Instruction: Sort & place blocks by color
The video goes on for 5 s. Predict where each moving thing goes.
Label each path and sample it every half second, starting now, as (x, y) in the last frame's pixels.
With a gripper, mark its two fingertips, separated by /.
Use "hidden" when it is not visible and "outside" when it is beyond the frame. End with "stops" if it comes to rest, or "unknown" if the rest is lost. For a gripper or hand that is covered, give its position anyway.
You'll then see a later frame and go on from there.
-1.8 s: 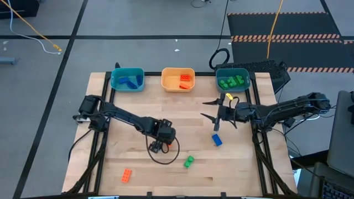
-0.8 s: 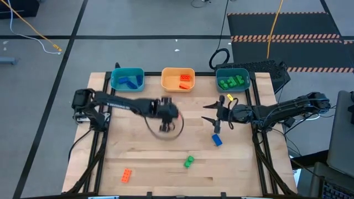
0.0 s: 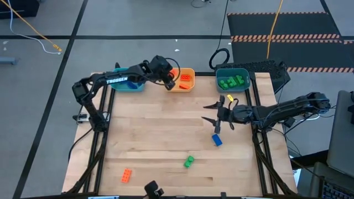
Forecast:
orange block: (174, 73) hidden hidden hidden (176, 83) stops
robot's left gripper: (169, 73)/(172, 77) (170, 71)/(176, 79) (191, 88)/(194, 97) (200, 106)/(200, 113) (188, 117)/(187, 124) (183, 128)/(183, 134) stops
robot's right gripper: (202, 116)/(204, 107) (203, 116)/(205, 108) (206, 118)/(208, 111) (207, 128)/(207, 121) (206, 138)/(207, 131) (210, 138)/(213, 131) (214, 138)/(219, 133) stops

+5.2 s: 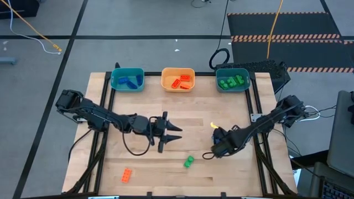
blue block: hidden hidden hidden hidden hidden hidden (207, 135) (198, 131) (189, 126) (182, 123) (181, 123)
robot's left gripper: (182, 131)/(182, 137) (182, 132)/(182, 138) (182, 133)/(181, 139) (182, 133)/(181, 139) (182, 132)/(182, 139) (182, 131)/(182, 137) (182, 131)/(182, 137) (182, 130)/(182, 136) (181, 119)/(181, 125) (179, 117)/(180, 128) (178, 115)/(180, 126)
robot's right gripper: (222, 142)/(227, 137) (220, 145)/(224, 139) (217, 144)/(224, 137) (214, 146)/(221, 139) (215, 144)/(220, 139) (216, 141)/(219, 138) (209, 139)/(211, 135) (198, 137)/(199, 132) (184, 130)/(184, 125) (183, 125)/(183, 120) (180, 125)/(180, 120)

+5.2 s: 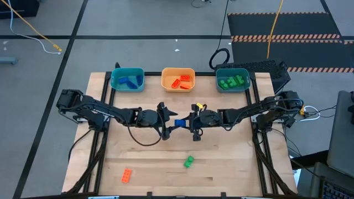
blue block: (180, 123) (180, 123) (180, 123) (181, 123) (180, 122) (169, 111) (163, 99) (156, 88) (148, 88) hidden hidden
robot's left gripper: (178, 115)/(180, 126) (178, 117)/(180, 128) (181, 121)/(182, 127) (182, 122)/(183, 128) (181, 121)/(182, 126) (171, 109)/(173, 114) (162, 93)/(166, 97) (156, 86)/(160, 89) (148, 86)/(152, 89) (138, 82)/(143, 84) (129, 73)/(134, 75)
robot's right gripper: (181, 126)/(181, 120) (181, 125)/(181, 120) (181, 125)/(181, 120) (181, 126)/(181, 120) (181, 124)/(182, 116) (183, 119)/(185, 109) (183, 118)/(185, 109) (182, 120)/(184, 111) (180, 123)/(181, 114) stops

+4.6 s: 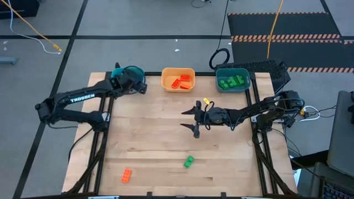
robot's left gripper: (135, 80)/(140, 82) (130, 72)/(135, 73) (131, 75)/(139, 78) (136, 77)/(143, 80) (135, 81)/(141, 83) (132, 79)/(136, 81) (132, 81)/(136, 83) (123, 82)/(127, 84) (123, 81)/(127, 83) (131, 84)/(135, 86) (133, 80)/(137, 82)

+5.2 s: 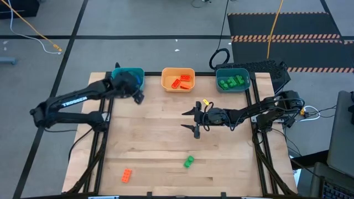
orange block: (126, 176) (126, 176) (126, 176) (126, 176) (126, 176) (126, 176) hidden hidden hidden hidden (150, 146)
robot's left gripper: (139, 88)/(142, 91) (150, 112)/(152, 116) (150, 131)/(152, 136) (139, 152)/(140, 154) (124, 165)/(129, 171) (119, 170)/(127, 177) (121, 173)/(129, 179) (123, 174)/(131, 179) (124, 173)/(130, 177) (134, 165)/(137, 169) (155, 137)/(158, 140)
robot's right gripper: (181, 124)/(182, 114) (181, 125)/(182, 115) (189, 122)/(190, 112) (193, 122)/(193, 111) (194, 127)/(193, 116) (195, 134)/(194, 123) (198, 142)/(196, 131) stops

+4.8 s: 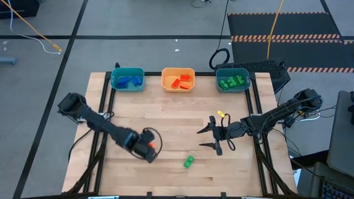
orange block: (150, 146) hidden (171, 75) (174, 80) stops
robot's left gripper: (148, 146)/(151, 150) (159, 117)/(162, 121) (167, 74)/(170, 78) (168, 71)/(170, 74) (168, 71)/(170, 75) (167, 70)/(171, 75) (167, 68)/(172, 74) (177, 82)/(180, 90) (184, 98)/(188, 106) (175, 106)/(176, 115) (175, 106)/(175, 115)
robot's right gripper: (199, 143)/(197, 132) (197, 138)/(197, 127) (196, 131)/(196, 120) (193, 118)/(195, 108) (194, 119)/(195, 109) (194, 119)/(195, 109) (194, 119)/(196, 109) (195, 117)/(196, 107) (202, 116)/(204, 106) (199, 123)/(199, 113) (195, 131)/(193, 120)

